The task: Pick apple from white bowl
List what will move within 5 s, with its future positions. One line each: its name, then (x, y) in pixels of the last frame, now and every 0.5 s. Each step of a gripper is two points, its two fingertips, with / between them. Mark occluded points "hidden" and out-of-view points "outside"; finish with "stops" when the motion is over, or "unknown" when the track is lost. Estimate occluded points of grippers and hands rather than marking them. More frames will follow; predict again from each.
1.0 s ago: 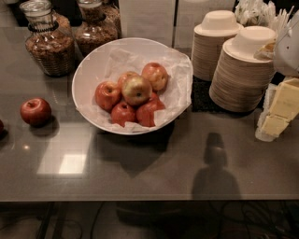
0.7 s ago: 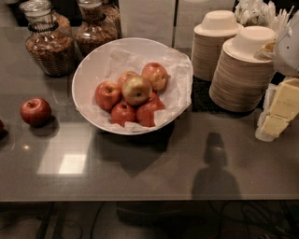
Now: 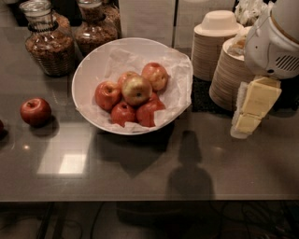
gripper with yellow fingers: (238, 136)/(230, 51) (221, 133)/(212, 50) (204, 131)/(195, 49) (184, 126)/(177, 47) (160, 116)/(160, 44) (136, 107)/(143, 41) (126, 110)/(143, 52) (125, 118)/(143, 63) (124, 116)/(142, 73) (127, 109)/(140, 78) (128, 107)/(140, 80)

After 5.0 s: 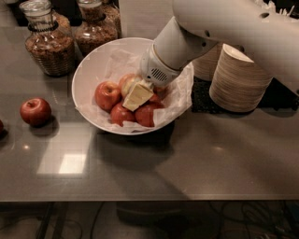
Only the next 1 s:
yellow-red apple: (136, 91) (134, 83) (128, 59)
gripper with yellow fingers: (128, 107)/(140, 80) (126, 100)/(138, 72) (122, 80)/(133, 46)

